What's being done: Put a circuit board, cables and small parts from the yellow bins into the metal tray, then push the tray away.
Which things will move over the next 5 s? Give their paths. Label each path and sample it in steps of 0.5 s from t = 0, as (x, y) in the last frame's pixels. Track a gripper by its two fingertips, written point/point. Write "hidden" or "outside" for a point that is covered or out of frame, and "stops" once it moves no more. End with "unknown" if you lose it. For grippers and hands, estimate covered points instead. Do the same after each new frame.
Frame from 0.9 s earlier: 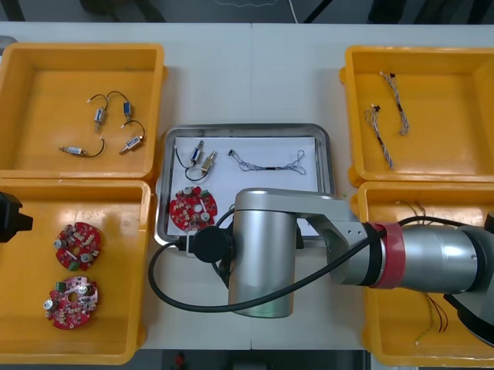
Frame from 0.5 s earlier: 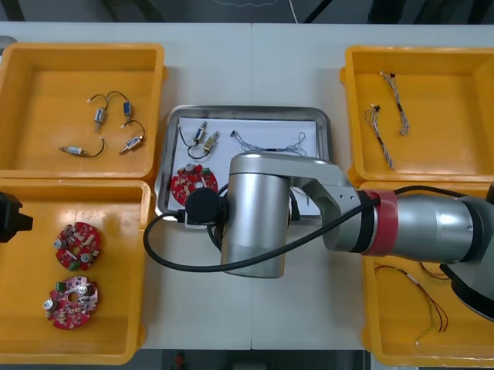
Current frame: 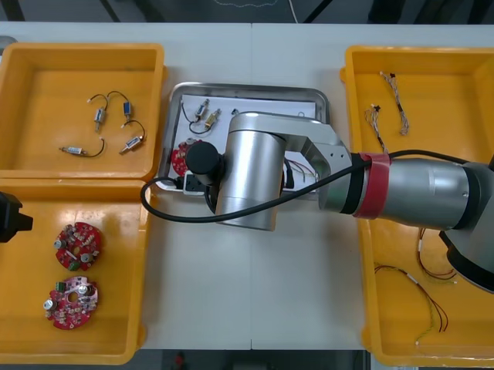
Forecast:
metal tray: (245, 140) (250, 120) (251, 103) (248, 92) (247, 86) stops
round red circuit board: (193, 160) (201, 140) (203, 123) (200, 111) (201, 105) stops
small silver part with black lead: (200, 113) (207, 93) (209, 77) (205, 67) (206, 61) stops
small brass part with black lead: (211, 121) (217, 101) (219, 85) (216, 75) (215, 70) stops
black and white twisted cable: (269, 125) (274, 104) (275, 87) (270, 78) (270, 72) stops
red, black and yellow cable: (273, 166) (277, 145) (277, 127) (274, 116) (273, 108) stops
right gripper: (244, 200)/(253, 200) (244, 177)/(254, 179) (244, 160)/(254, 161) (244, 149)/(253, 151) (245, 142)/(254, 143) (246, 141)/(255, 142) (256, 153)/(265, 157) (302, 165)/(309, 171) (370, 165)/(374, 174) (434, 176)/(435, 184) (473, 184)/(473, 192)

